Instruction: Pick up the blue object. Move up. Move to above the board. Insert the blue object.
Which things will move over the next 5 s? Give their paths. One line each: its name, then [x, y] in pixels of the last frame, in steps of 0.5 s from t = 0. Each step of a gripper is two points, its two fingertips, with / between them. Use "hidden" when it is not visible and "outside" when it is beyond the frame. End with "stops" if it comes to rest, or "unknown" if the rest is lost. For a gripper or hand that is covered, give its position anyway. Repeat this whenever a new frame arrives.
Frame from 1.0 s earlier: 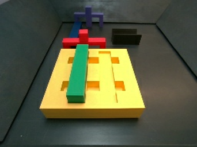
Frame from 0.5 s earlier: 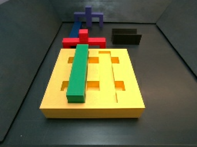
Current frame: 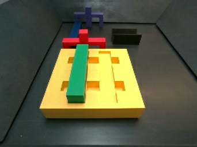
blue rectangular bar: [75, 33] [75, 33] [75, 33] [75, 33] [75, 33] [75, 33] [75, 33] [74, 32] [73, 30] [72, 21] [71, 12]
robot gripper: outside [71, 17]/[91, 17] [66, 27]/[84, 27] [64, 34]/[82, 34] [65, 35]/[81, 35] [65, 35]/[82, 35] [66, 34]/[82, 34] [67, 33]/[80, 33] [69, 30]/[78, 30] [68, 21]/[78, 21] [67, 12]/[77, 12]

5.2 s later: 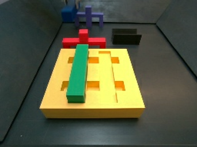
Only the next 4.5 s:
blue rectangular bar: [71, 9] hidden hidden hidden hidden [101, 10] [109, 35] [109, 54] [109, 65] [108, 73]
robot gripper: [67, 9]/[77, 9] outside outside outside outside outside [96, 33]/[119, 33] [98, 51]/[118, 51] [99, 63]/[117, 62] [100, 71]/[116, 70]

